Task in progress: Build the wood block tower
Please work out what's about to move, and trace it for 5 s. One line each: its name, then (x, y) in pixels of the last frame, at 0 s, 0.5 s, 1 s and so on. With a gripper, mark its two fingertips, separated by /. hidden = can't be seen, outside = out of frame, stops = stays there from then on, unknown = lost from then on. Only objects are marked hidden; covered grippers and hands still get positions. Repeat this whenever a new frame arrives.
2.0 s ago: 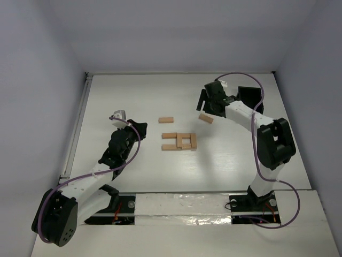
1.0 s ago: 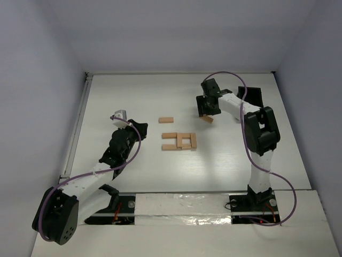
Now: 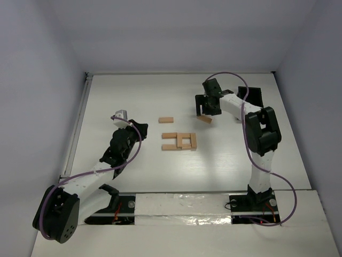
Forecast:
wooden block: (204, 119) (204, 119) (205, 118) (206, 117) (207, 117) (207, 117) (190, 114) (170, 129) (166, 138) stops
robot's right gripper: (198, 115)/(212, 114) (198, 118)/(210, 117) (202, 118)/(208, 118) (200, 117)/(209, 117) (205, 117)/(212, 117) (208, 117)/(212, 118) (184, 110)/(189, 110) (162, 129)/(167, 128) (164, 135)/(169, 135) (164, 138)/(169, 139) (164, 139)/(169, 139)

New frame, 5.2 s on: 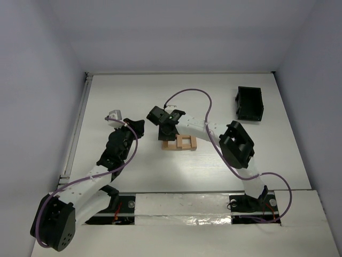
robot's left gripper: (141, 120)/(142, 120) (142, 120)/(142, 120) (142, 120)/(142, 120) (142, 120)/(142, 120) (142, 120)/(142, 120) (142, 120)/(142, 120) (142, 120)/(143, 120) (142, 120)/(142, 120) (142, 120)/(142, 120) (144, 122)/(144, 121) (136, 110)/(140, 108)
robot's right gripper: (164, 138)/(168, 139) (162, 138)/(167, 138) (162, 137)/(167, 137) (162, 137)/(167, 138) (163, 138)/(167, 138) (163, 139)/(168, 139) (162, 138)/(168, 139) (162, 134)/(168, 134) (163, 126)/(171, 126) (164, 122)/(180, 123) (162, 123)/(179, 122)

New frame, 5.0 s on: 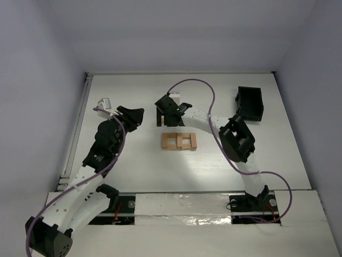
wooden block: (166, 120) (166, 120) (166, 120) (166, 120) (167, 120) (170, 118) (175, 121) (176, 135) (174, 137) stops
robot's left gripper: (137, 111)/(141, 109) (126, 107)/(131, 103) (124, 108)/(130, 104) (124, 108)/(129, 104) (123, 108)/(129, 104) (124, 108)/(130, 104) (132, 111)/(137, 107) (136, 118)/(143, 115) (134, 117)/(140, 113) stops
robot's right gripper: (162, 123)/(179, 122) (162, 122)/(178, 121) (159, 120)/(175, 119) (158, 120)/(174, 118) (160, 119)/(173, 118) (161, 116)/(175, 115) (165, 124)/(180, 123) (166, 136)/(181, 134) stops

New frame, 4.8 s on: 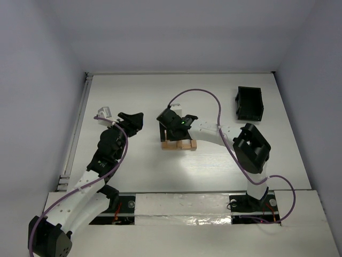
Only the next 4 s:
robot's left gripper: (134, 117)/(140, 113) (134, 117)/(140, 113) (134, 117)/(140, 113) (133, 117)/(140, 113) (133, 117)/(140, 113) (133, 117)/(140, 113) (137, 119)/(144, 115) (136, 124)/(143, 122) (139, 128)/(144, 126)
robot's right gripper: (165, 137)/(179, 136) (165, 138)/(180, 136) (165, 138)/(180, 136) (165, 138)/(180, 137) (164, 138)/(180, 136) (164, 137)/(181, 136) (175, 126)/(194, 127) (201, 132)/(218, 135) (203, 138)/(218, 142)

